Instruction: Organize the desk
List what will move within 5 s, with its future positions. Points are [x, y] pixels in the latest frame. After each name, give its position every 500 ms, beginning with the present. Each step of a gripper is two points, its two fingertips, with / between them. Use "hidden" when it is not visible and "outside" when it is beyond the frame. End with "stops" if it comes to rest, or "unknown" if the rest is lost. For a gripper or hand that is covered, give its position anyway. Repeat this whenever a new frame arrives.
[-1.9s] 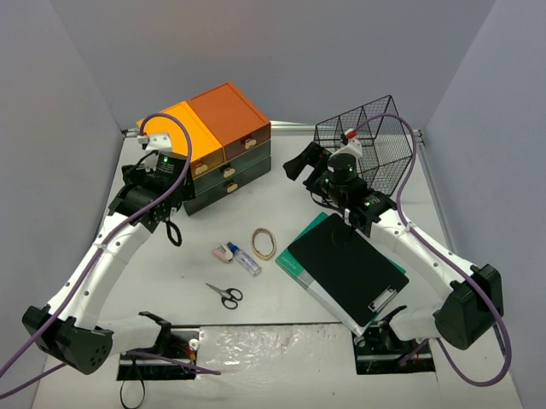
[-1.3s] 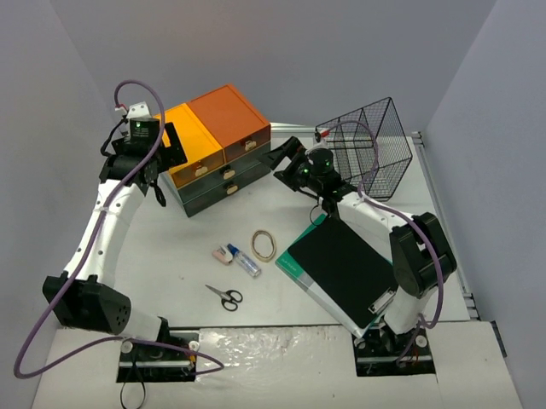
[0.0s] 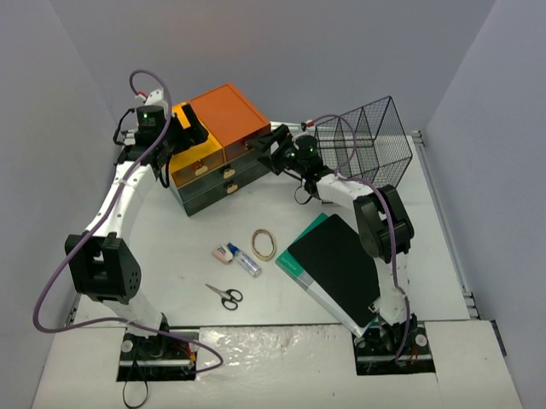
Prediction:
small clear drawer of the orange compartment: [235, 127] [239, 129] [242, 132] [247, 138] [257, 147] stops
clear bottle with blue cap: [245, 260] [245, 260] [245, 260] [245, 260] [245, 260] [245, 260] [245, 260] [245, 260] hidden hidden [227, 193]
robot's left gripper: [182, 142]/[207, 131] [179, 146]/[204, 135] [177, 149]/[202, 138] [173, 150]/[199, 139] stops
robot's right gripper: [249, 141]/[257, 155] [247, 136]/[251, 144] [248, 137]/[250, 141] [260, 152]/[264, 155] [268, 161]/[273, 165] [264, 181]/[283, 189] [257, 236]/[273, 234] [247, 262]/[259, 256] [236, 269]/[247, 262] [241, 267]/[247, 262] [223, 202]/[232, 199]

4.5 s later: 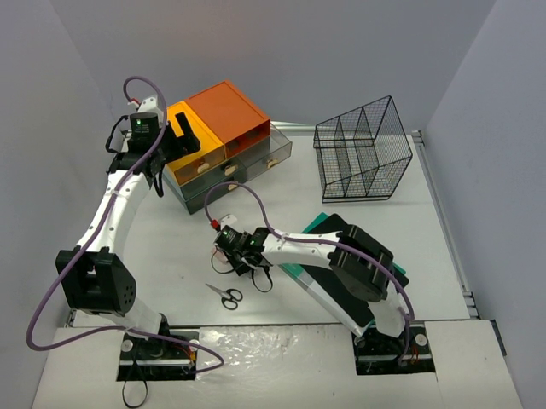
small clear drawer of the orange compartment: [258, 147] [258, 147] [258, 147] [258, 147] [258, 147] [258, 147] [258, 147] [258, 147] [258, 147] [257, 147] [242, 132]
clear bottle with blue cap: hidden [225, 198] [252, 134] [245, 131] [255, 140] [256, 143] [264, 164] [266, 163] [266, 163] [264, 162] [250, 147]
robot's right gripper: [240, 267]/[246, 262] [223, 210]/[231, 207] [248, 133]/[255, 137] [237, 129]/[242, 134] [248, 142]/[253, 147] [246, 142]/[254, 148] [244, 139]/[258, 148] [274, 139]/[289, 149] [285, 169]/[288, 171] [275, 162]/[278, 164] [260, 141]/[265, 143]

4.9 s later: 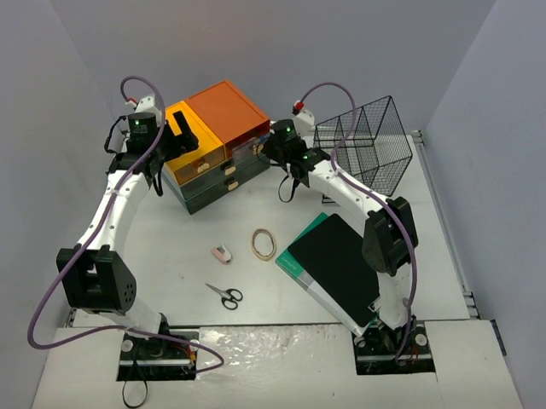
small clear drawer of the yellow compartment: [189, 150] [189, 150] [189, 150] [189, 150] [189, 150] [189, 150] [189, 150] [189, 150] [188, 150] [192, 155] [197, 163]
robot's right gripper: [264, 144]/[269, 146] [253, 143]/[257, 145] [251, 163]/[257, 167] [218, 173]/[221, 177] [191, 158]/[194, 165] [198, 174]/[202, 181] [200, 168]/[205, 175] [201, 163]/[205, 170] [200, 163]/[202, 166] [202, 165]/[204, 168] [211, 177]/[213, 180]

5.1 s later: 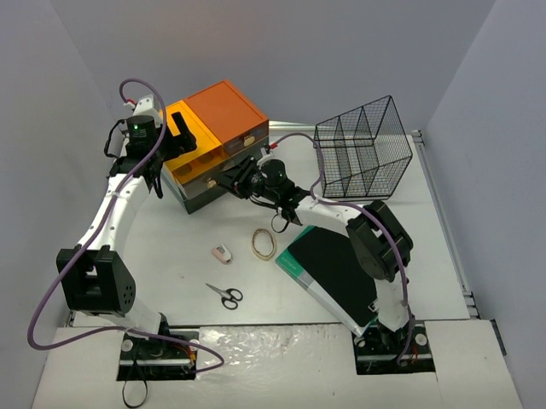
small clear drawer of the yellow compartment: [199, 165] [203, 171] [206, 175] [208, 178] stops
robot's right gripper: [213, 179]/[215, 183] [218, 186]/[221, 189] [221, 190]/[224, 192] [219, 194]/[238, 201] [224, 211]/[244, 209] [225, 264]/[241, 256] [215, 258]/[231, 247] [214, 265]/[227, 255] [218, 262]/[224, 258] [212, 252]/[219, 247] [204, 191]/[212, 187]

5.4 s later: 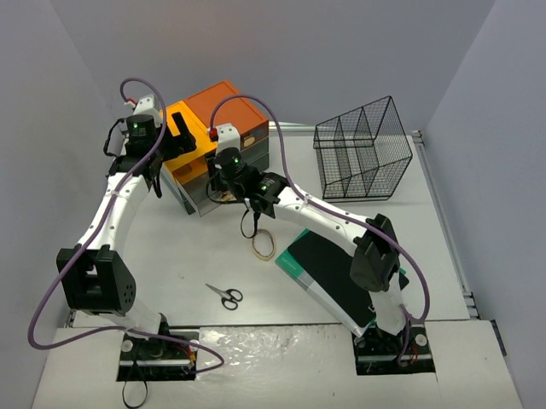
small clear drawer of the yellow compartment: [211, 180] [211, 180] [211, 180] [211, 180] [208, 177] [199, 166] [191, 156] [186, 151] stops
robot's right gripper: [210, 173]/[218, 170] [206, 173]/[214, 171] [197, 176]/[223, 168] [215, 179]/[241, 171] [236, 214]/[246, 210] [218, 186]/[230, 183] [212, 170]/[224, 167] [202, 167]/[215, 165] [244, 179]/[255, 183] [238, 172]/[242, 180] [229, 154]/[231, 163]

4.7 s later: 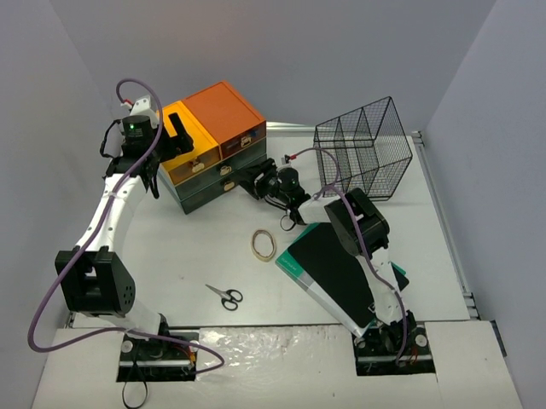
wide clear drawer of the green compartment: [212, 153] [212, 153] [212, 153] [212, 153] [212, 153] [214, 156] [224, 169] [227, 173] stops
robot's right gripper: [236, 171]/[239, 179] [229, 154]/[230, 163] [226, 164]/[228, 173] [221, 167]/[224, 174] [221, 169]/[222, 173] [224, 174]/[226, 177] [237, 191]/[239, 194] [238, 194]/[241, 197] [238, 211]/[248, 216] [257, 219]/[269, 221] [278, 239]/[288, 238]

